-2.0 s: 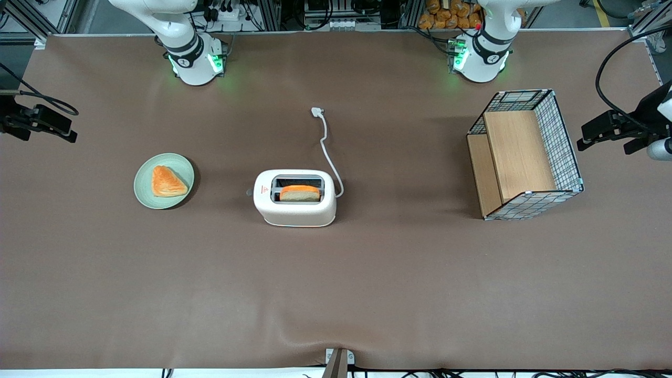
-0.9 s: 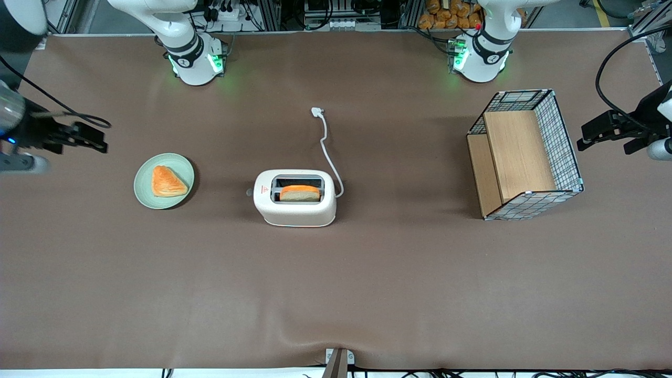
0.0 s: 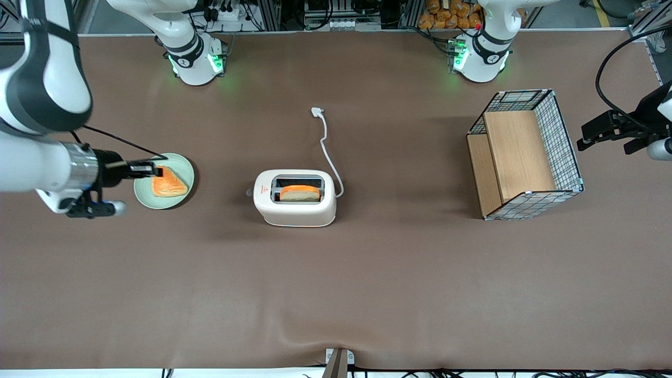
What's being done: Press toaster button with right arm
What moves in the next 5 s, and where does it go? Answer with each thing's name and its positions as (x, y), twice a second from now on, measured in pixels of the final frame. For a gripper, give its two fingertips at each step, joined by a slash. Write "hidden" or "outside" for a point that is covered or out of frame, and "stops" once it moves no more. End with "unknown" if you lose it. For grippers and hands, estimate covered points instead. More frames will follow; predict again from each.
gripper: (161, 172)/(161, 172) (201, 183)/(201, 183) (230, 191)/(231, 191) (236, 191)/(236, 191) (243, 190)/(243, 190) (248, 192)/(248, 192) (249, 192)/(249, 192) (251, 193)/(251, 193) stops

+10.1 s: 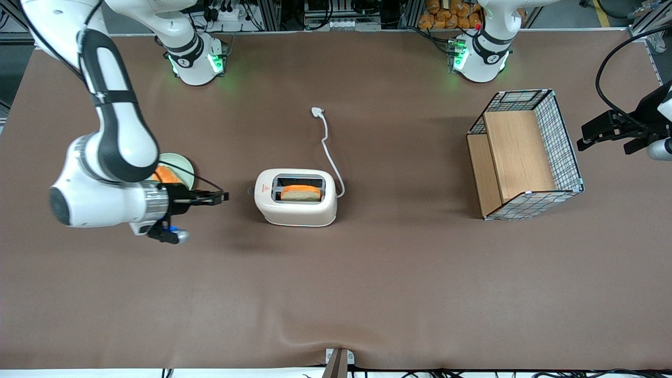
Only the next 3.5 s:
gripper: (224, 195)/(229, 195) (165, 207)/(191, 207) (106, 199)/(139, 201) (47, 163)/(87, 165) (47, 135)/(87, 136) (48, 134)/(87, 135) (45, 132)/(85, 134) (41, 132)/(82, 134)

